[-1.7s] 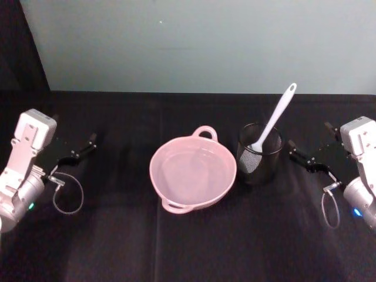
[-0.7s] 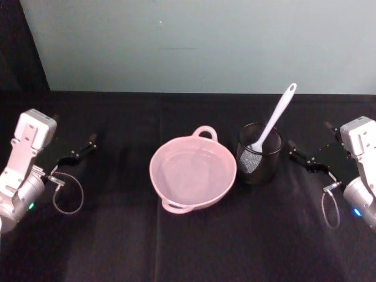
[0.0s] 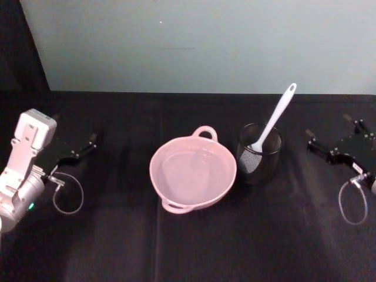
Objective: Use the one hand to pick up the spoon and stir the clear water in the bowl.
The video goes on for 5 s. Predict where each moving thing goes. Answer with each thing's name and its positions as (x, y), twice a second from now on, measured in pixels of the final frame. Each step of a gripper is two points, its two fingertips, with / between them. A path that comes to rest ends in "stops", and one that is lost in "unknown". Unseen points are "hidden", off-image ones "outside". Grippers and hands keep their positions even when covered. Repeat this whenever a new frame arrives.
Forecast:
white spatula spoon: (269, 128) (269, 128) (269, 128) (269, 128) (268, 128) (270, 124) (276, 112) (257, 92) (230, 90) (199, 132) (177, 148)
robot's right gripper: (307, 134)/(342, 119) (294, 114)/(319, 114) (275, 105)/(297, 107) (267, 100)/(289, 103) (271, 100)/(286, 102) (278, 102)/(282, 102) (285, 87)/(288, 86) (297, 37)/(301, 34) (222, 72)/(226, 68) (203, 119)/(207, 116) (175, 131)/(178, 128)

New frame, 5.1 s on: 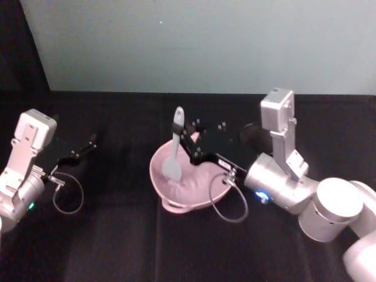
white spatula spoon: (175, 145) (206, 126) (206, 151) (206, 134) (208, 125) (206, 151) (201, 140) (202, 127) (193, 147) (194, 154) (202, 153)
robot's right gripper: (174, 126)/(178, 123) (203, 106)/(207, 103) (203, 133)/(207, 129) (177, 126)/(181, 123) (211, 100)/(216, 98) (205, 134)/(209, 131) (176, 126)/(180, 122) (212, 101)/(217, 99) (209, 126)/(213, 123) (177, 123)/(181, 120) (209, 101)/(213, 98)

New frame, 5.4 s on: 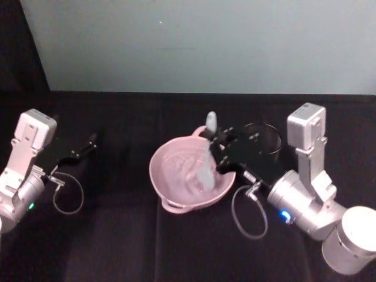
white spatula spoon: (208, 152) (173, 153) (201, 129) (209, 152) (213, 142) (217, 131) (201, 144) (197, 140) (210, 137) (199, 142) (184, 137)
robot's right gripper: (205, 133)/(209, 130) (171, 131)/(175, 128) (198, 110)/(202, 107) (205, 132)/(209, 129) (172, 130)/(176, 127) (207, 100)/(211, 98) (206, 131)/(211, 128) (184, 119)/(189, 117) (217, 111)/(222, 108) (193, 138)/(197, 136) (181, 110)/(186, 107)

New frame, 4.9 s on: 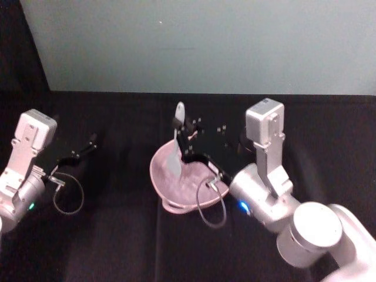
white spatula spoon: (176, 141) (214, 123) (197, 150) (190, 140) (206, 138) (185, 153) (193, 139) (196, 136) (178, 146) (190, 137) (206, 137)
robot's right gripper: (176, 117)/(181, 114) (212, 104)/(216, 101) (190, 139)/(194, 136) (183, 108)/(187, 105) (211, 114)/(215, 112) (169, 141)/(173, 138) (182, 109)/(186, 107) (208, 116)/(213, 114) (171, 128)/(175, 125) (187, 104)/(192, 102) (204, 118)/(208, 116)

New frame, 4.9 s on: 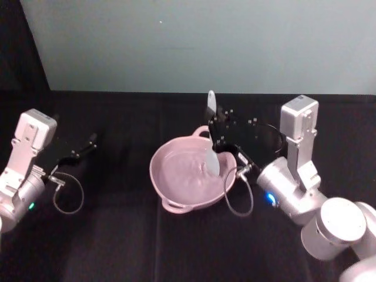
white spatula spoon: (211, 135) (183, 149) (206, 121) (252, 91) (282, 88) (277, 111) (272, 126) (272, 130) stops
robot's right gripper: (207, 112)/(212, 110) (178, 126)/(183, 123) (205, 95)/(210, 93) (266, 52)/(270, 51) (301, 54)/(304, 54) (287, 83)/(290, 83) (282, 97)/(285, 97) (283, 100)/(286, 101) (281, 102)/(284, 102) (278, 101)/(286, 101) (273, 101)/(290, 101)

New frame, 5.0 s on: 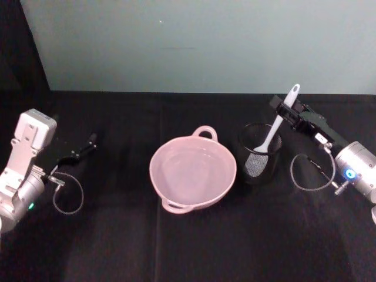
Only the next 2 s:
robot's right gripper: (273, 101)/(290, 101) (266, 113)/(293, 101) (287, 124)/(318, 105) (333, 134)/(371, 119) (331, 133)/(369, 119)

